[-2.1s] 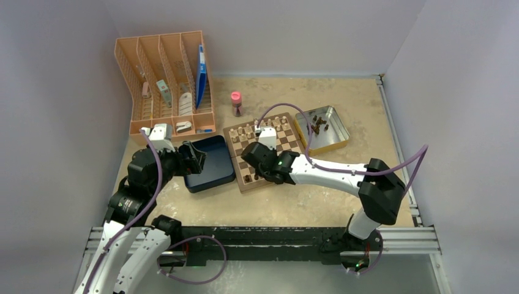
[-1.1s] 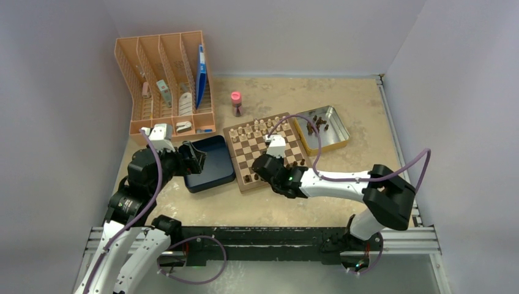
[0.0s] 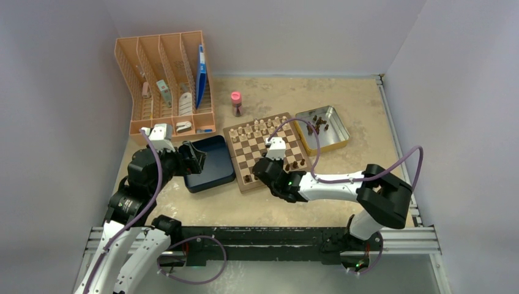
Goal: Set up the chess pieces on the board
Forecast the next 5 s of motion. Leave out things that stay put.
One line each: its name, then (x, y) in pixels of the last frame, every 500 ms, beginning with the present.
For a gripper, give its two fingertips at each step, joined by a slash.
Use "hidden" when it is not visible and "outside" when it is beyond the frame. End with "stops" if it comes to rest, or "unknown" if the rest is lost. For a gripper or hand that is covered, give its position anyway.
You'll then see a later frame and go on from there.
robot's right gripper: (264, 165)/(266, 164) (264, 165)/(265, 164) (261, 165)/(265, 165) (260, 164)/(264, 163) (277, 140)/(281, 140) (313, 115)/(318, 117) (319, 123)/(324, 125) (317, 127)/(321, 129) (319, 128)/(320, 128) (321, 122)/(322, 123) (306, 121)/(308, 121)

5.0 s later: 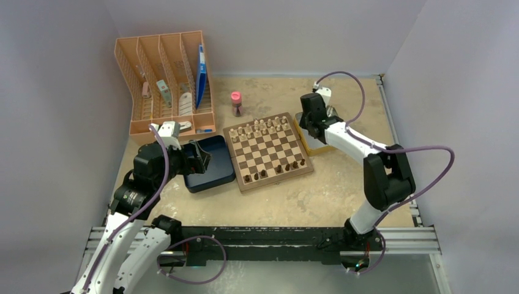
robot's right gripper: (306, 121)/(308, 121) (273, 128)/(275, 128) (244, 158)/(246, 157) (241, 162)/(242, 162) (242, 166)/(244, 165) (242, 167)/(244, 166) (241, 166)/(245, 164) (241, 160)/(247, 158) (280, 119)/(285, 120) (312, 114)/(317, 115) (316, 114)/(321, 115)

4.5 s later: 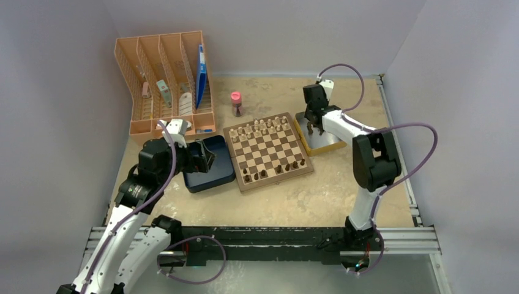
robot's right gripper: (312, 113)/(317, 114) (316, 114)/(321, 115) (313, 113)/(318, 113) (313, 113)/(318, 113) (314, 114)/(317, 115) (315, 114)/(318, 115) (316, 115)/(317, 115) (310, 108)/(312, 108) (278, 126)/(279, 126) (255, 149)/(256, 148) (251, 162)/(253, 162)

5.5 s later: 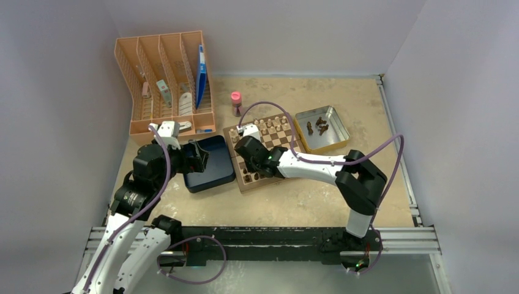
robot's right gripper: (251, 162)/(253, 161) (251, 163)/(253, 162) (251, 164)/(254, 163) (250, 164)/(253, 163) (250, 165)/(253, 164) (249, 164)/(252, 163) (249, 165)/(252, 164) (250, 166)/(252, 165) (251, 166)/(254, 165) (252, 150)/(256, 148) (296, 111)/(300, 112)

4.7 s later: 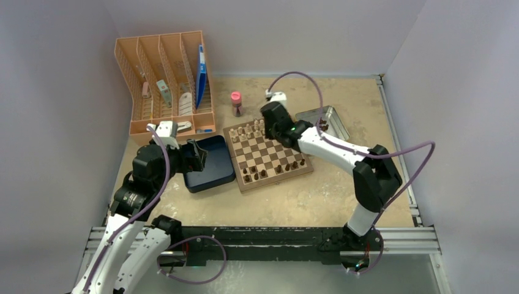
robot's right gripper: (268, 130)/(273, 129) (310, 109)/(314, 110) (318, 113)/(322, 115) (316, 114)/(321, 116) (317, 118)/(320, 119) (318, 119)/(320, 120) (320, 120)/(321, 121) (311, 116)/(312, 116) (276, 131)/(278, 131) (259, 160)/(260, 160) (258, 162)/(260, 161)

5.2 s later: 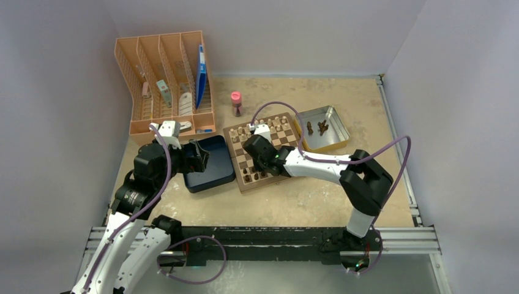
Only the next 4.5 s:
robot's right gripper: (259, 162)/(260, 162) (259, 163)/(261, 162) (259, 163)/(262, 163) (258, 162)/(263, 161) (276, 132)/(281, 132) (320, 114)/(324, 115) (328, 117)/(332, 118) (327, 118)/(331, 120) (327, 122)/(330, 124) (328, 123)/(329, 124)

